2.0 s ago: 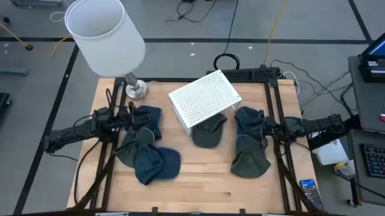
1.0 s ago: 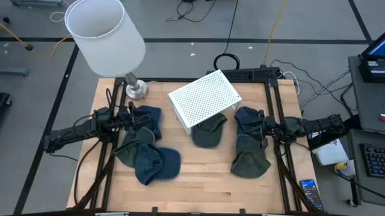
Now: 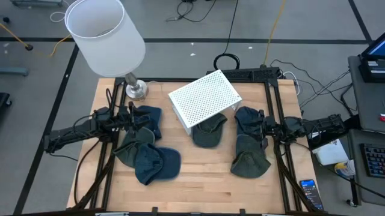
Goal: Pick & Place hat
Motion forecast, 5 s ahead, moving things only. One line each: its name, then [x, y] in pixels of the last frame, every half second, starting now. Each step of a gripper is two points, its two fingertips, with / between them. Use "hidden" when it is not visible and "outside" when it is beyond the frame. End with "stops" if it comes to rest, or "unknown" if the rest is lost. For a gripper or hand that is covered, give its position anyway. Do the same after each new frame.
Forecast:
robot's right gripper: [244, 131]/[243, 124] [244, 130]/[244, 123] [245, 124]/[245, 117] [245, 104]/[249, 99] [241, 87]/[247, 82] [229, 90]/[235, 86] [223, 135]/[227, 131] [236, 150]/[242, 149] [236, 139]/[243, 140] [234, 143]/[242, 145] [233, 148]/[240, 148]

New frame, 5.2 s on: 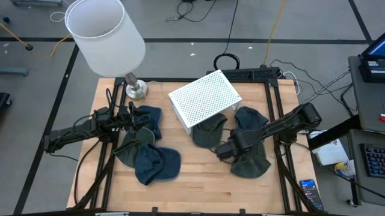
green baseball cap: [250, 157] [250, 157] [248, 151] [245, 144] [241, 136] [229, 125] [218, 114] [215, 112] [211, 110] [207, 108] [203, 106]
robot's left gripper: [150, 113]/[151, 121] [150, 113]/[151, 121] [150, 113]/[151, 121] [150, 113]/[151, 121] [150, 113]/[151, 121] [150, 113]/[151, 121] [150, 113]/[151, 121] [150, 113]/[151, 121] [150, 113]/[151, 121] [150, 114]/[149, 121] [145, 115]/[141, 123]
robot's right gripper: [234, 149]/[241, 149] [235, 149]/[242, 149] [237, 150]/[238, 150] [238, 147]/[238, 147] [240, 138]/[240, 138] [234, 133]/[234, 133] [229, 123]/[229, 123] [225, 124]/[225, 123] [222, 120]/[222, 120] [222, 119]/[222, 118] [218, 118]/[218, 117]

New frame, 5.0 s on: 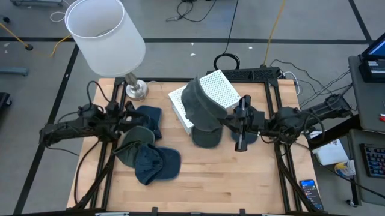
green baseball cap: [203, 106] [207, 107] [212, 108] [216, 112] [217, 116] [217, 118] [213, 123] [208, 128] [205, 135] [202, 145] [200, 155]
robot's left gripper: [145, 115]/[141, 123] [155, 123]/[152, 131] [168, 128]/[165, 136] [184, 129]/[181, 138] [193, 130]/[189, 141] [194, 130]/[189, 139] [192, 136]/[191, 138] [181, 137]/[180, 137] [181, 144]/[180, 144] [177, 156]/[176, 156] [179, 156]/[178, 156]
robot's right gripper: [218, 118]/[218, 117] [222, 123]/[222, 122] [233, 122]/[233, 122] [238, 130]/[238, 129] [240, 134]/[240, 133] [240, 133]/[240, 133] [238, 130]/[238, 129] [232, 132]/[229, 126] [226, 138]/[219, 135] [221, 138]/[218, 140] [219, 141]/[219, 141]

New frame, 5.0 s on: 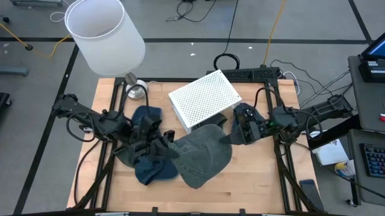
green baseball cap: [200, 155] [210, 133] [216, 109] [218, 90] [225, 90] [231, 90] [230, 92] [230, 93] [229, 95] [229, 99] [210, 110]
robot's left gripper: [179, 156]/[178, 156] [184, 158]/[177, 161] [188, 154]/[182, 158] [195, 133]/[193, 136] [198, 113]/[198, 113] [199, 102]/[199, 101] [200, 98]/[201, 96] [206, 97]/[205, 95] [207, 97]/[205, 95] [205, 93]/[205, 93] [204, 98]/[204, 98]
robot's right gripper: [219, 141]/[219, 141] [233, 123]/[233, 123] [241, 98]/[241, 98] [239, 79]/[239, 79] [251, 78]/[251, 78] [254, 78]/[254, 78] [253, 80]/[253, 81] [252, 82]/[252, 82] [251, 86]/[251, 86] [252, 88]/[251, 88] [259, 99]/[257, 100]

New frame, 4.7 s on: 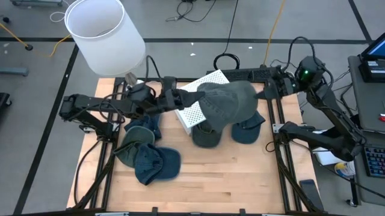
green baseball cap: [227, 104] [199, 113] [203, 98] [214, 82] [222, 75] [222, 79] [222, 88] [223, 92] [221, 93] stops
robot's left gripper: [205, 93]/[204, 93] [204, 106]/[204, 106] [206, 90]/[206, 90] [215, 67]/[215, 67] [228, 54]/[228, 54] [224, 68]/[225, 68] [218, 77]/[219, 77] [211, 80]/[212, 80] [208, 85]/[209, 85] [204, 87]/[212, 87] [196, 91]/[204, 91]
robot's right gripper: [255, 96]/[254, 97] [259, 94]/[258, 94] [261, 79]/[260, 78] [265, 73]/[264, 72] [266, 78]/[264, 76] [265, 78]/[263, 76] [264, 78]/[263, 76] [264, 77]/[262, 76] stops

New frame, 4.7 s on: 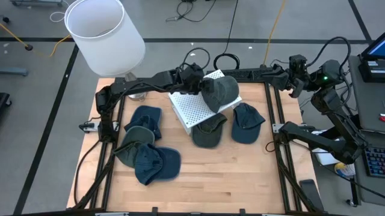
green baseball cap: [135, 147] [135, 147] [135, 147] [135, 147] [135, 147] [135, 147] [135, 147] [136, 149] [137, 152] [138, 148] [144, 137]
navy blue baseball cap: [156, 164] [156, 164] [156, 164] [156, 164] [156, 164] [156, 164] [157, 164] [158, 165] [160, 167] [160, 165] [164, 160]
robot's left gripper: [202, 89]/[211, 88] [191, 93]/[199, 94] [176, 104]/[184, 108] [158, 117]/[161, 126] [144, 125]/[148, 135] [128, 128]/[134, 136] [124, 128]/[130, 134] [129, 131]/[134, 137] [133, 135]/[133, 135] [133, 130]/[133, 130] [138, 120]/[138, 120]
robot's right gripper: [261, 77]/[260, 75] [261, 76]/[259, 75] [254, 77]/[253, 76] [243, 84]/[242, 83] [233, 85]/[232, 83] [219, 93]/[218, 91] [218, 102]/[216, 100] [218, 109]/[217, 107] [218, 110]/[217, 107] [221, 108]/[219, 106] [228, 110]/[220, 105]

